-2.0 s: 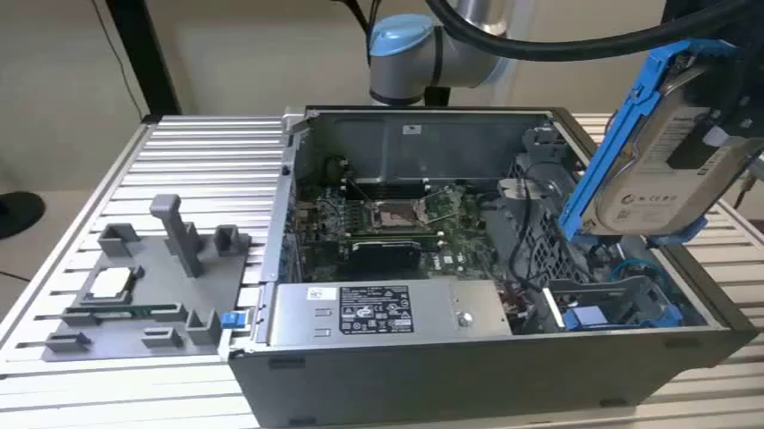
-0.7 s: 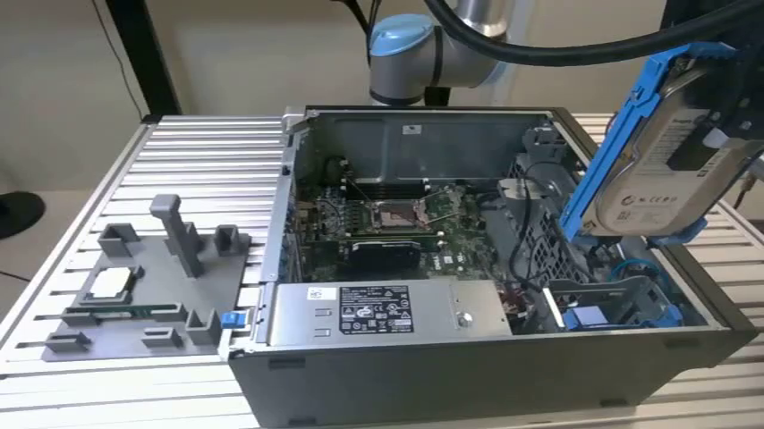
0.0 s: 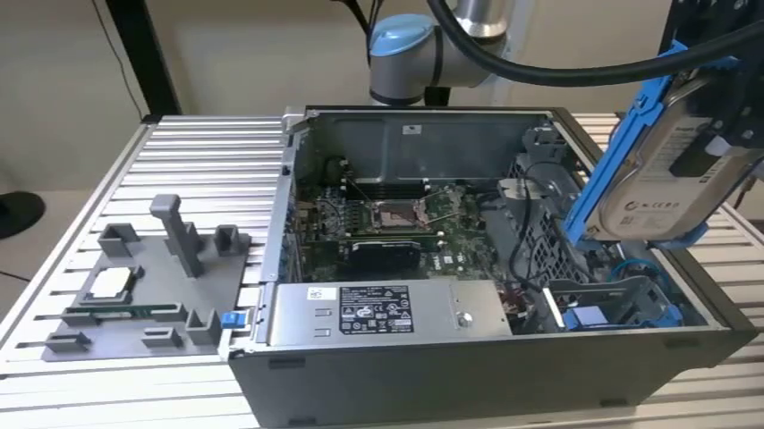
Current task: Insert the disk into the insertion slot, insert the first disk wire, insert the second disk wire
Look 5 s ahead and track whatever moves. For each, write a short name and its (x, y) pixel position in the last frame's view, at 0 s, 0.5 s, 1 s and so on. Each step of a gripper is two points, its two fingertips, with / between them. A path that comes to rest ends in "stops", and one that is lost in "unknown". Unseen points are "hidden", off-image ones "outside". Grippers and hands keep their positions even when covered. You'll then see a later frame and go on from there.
hard disk in blue caddy: (666, 155) (668, 159) (670, 164) (669, 168) (668, 173) (667, 175) (666, 177) (665, 178) (663, 181) (660, 184) (658, 188)
gripper: (672, 162)/(672, 162) (675, 166)/(675, 166) (674, 171)/(674, 171) (673, 175)/(673, 175) (672, 178)/(672, 178) (672, 178)/(672, 178) (671, 179)/(671, 179) (669, 182)/(669, 182) (667, 185)/(667, 185) (665, 188)/(665, 188) (663, 191)/(663, 191)

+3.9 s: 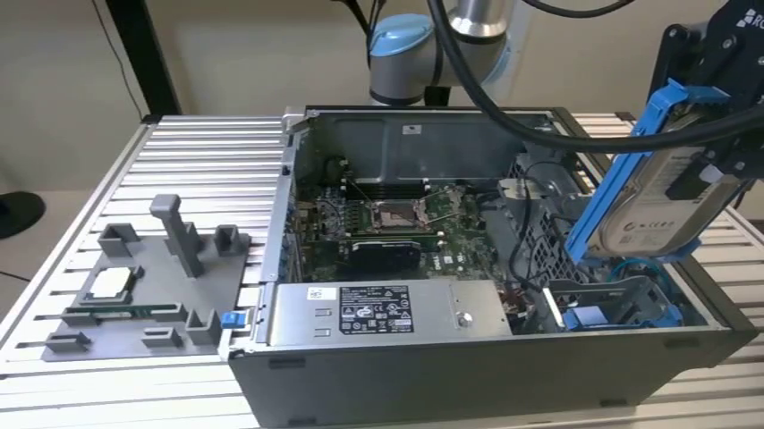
hard disk in blue caddy: (664, 180) (661, 184) (658, 188) (656, 191) (653, 195) (650, 201) (646, 207) (643, 213) (641, 219) (638, 225) (635, 231)
gripper: (667, 185)/(667, 185) (665, 187)/(665, 187) (663, 190)/(663, 190) (661, 193)/(661, 193) (658, 197)/(658, 197) (654, 204)/(654, 204) (651, 211)/(651, 211) (648, 216)/(648, 216) (649, 220)/(649, 220) (647, 226)/(647, 226) (644, 232)/(644, 232)

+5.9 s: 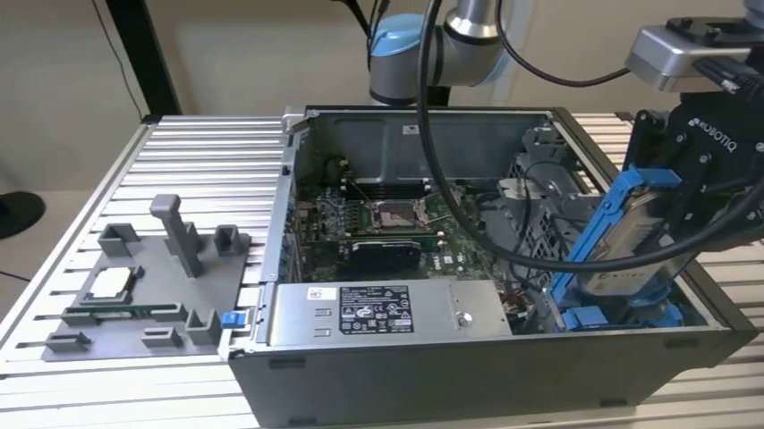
hard disk in blue caddy: (629, 242) (626, 249) (622, 256) (612, 274) (603, 293) (593, 311) stops
gripper: (637, 242)/(637, 242) (632, 249)/(632, 249) (627, 255)/(627, 255) (623, 261)/(623, 261) (615, 247)/(635, 275) (607, 218)/(659, 290) (613, 206)/(668, 278) (599, 195)/(650, 262) (593, 188)/(641, 251) stops

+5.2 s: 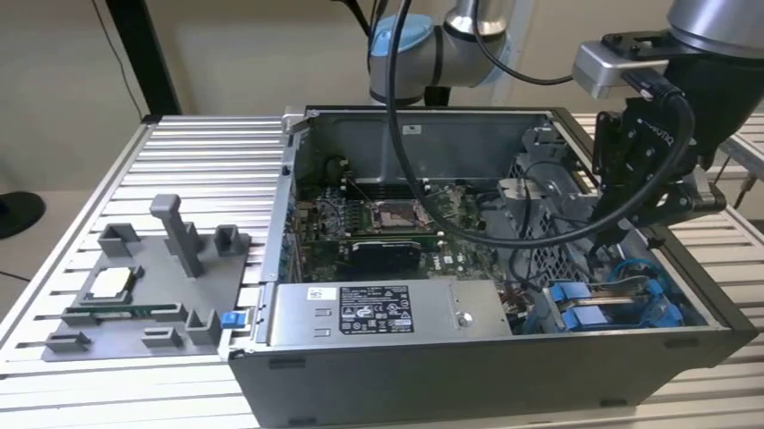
gripper: (589, 190)/(636, 253) (589, 190)/(637, 253) (590, 191)/(638, 254) (591, 191)/(640, 255) (607, 230)/(607, 230) (606, 230)/(606, 230) (606, 230)/(606, 230) (612, 239)/(612, 239) (619, 249)/(619, 249) (625, 253)/(625, 253) (626, 254)/(626, 254)

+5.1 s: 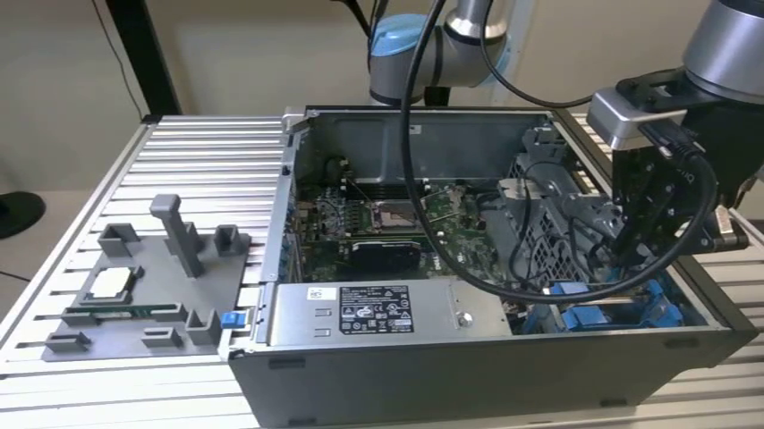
gripper: (626, 254)/(626, 254) (626, 253)/(626, 253) (626, 252)/(626, 252) (628, 255)/(628, 255) (627, 258)/(627, 258) (625, 261)/(625, 261) (624, 263)/(624, 263) (628, 264)/(628, 264) (631, 267)/(631, 267) stops

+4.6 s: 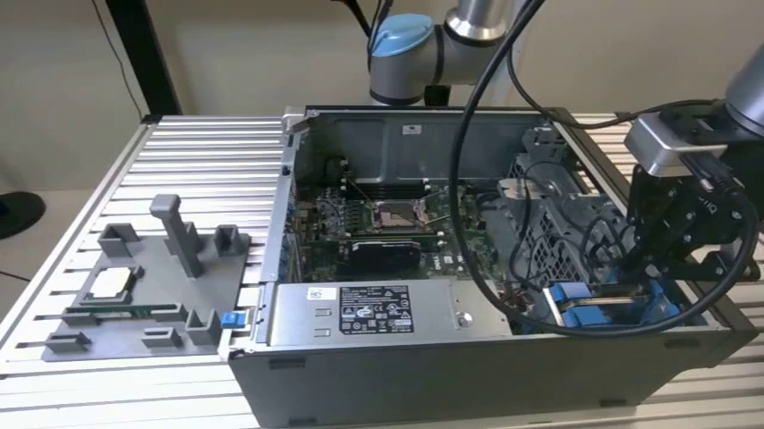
gripper: (632, 271)/(632, 271) (632, 273)/(632, 273) (632, 274)/(632, 274) (631, 274)/(631, 274) (631, 274)/(631, 274) (630, 275)/(630, 275) (629, 275)/(629, 275) (627, 279)/(627, 279) (625, 281)/(625, 281) (616, 237)/(656, 308) (625, 223)/(669, 295)

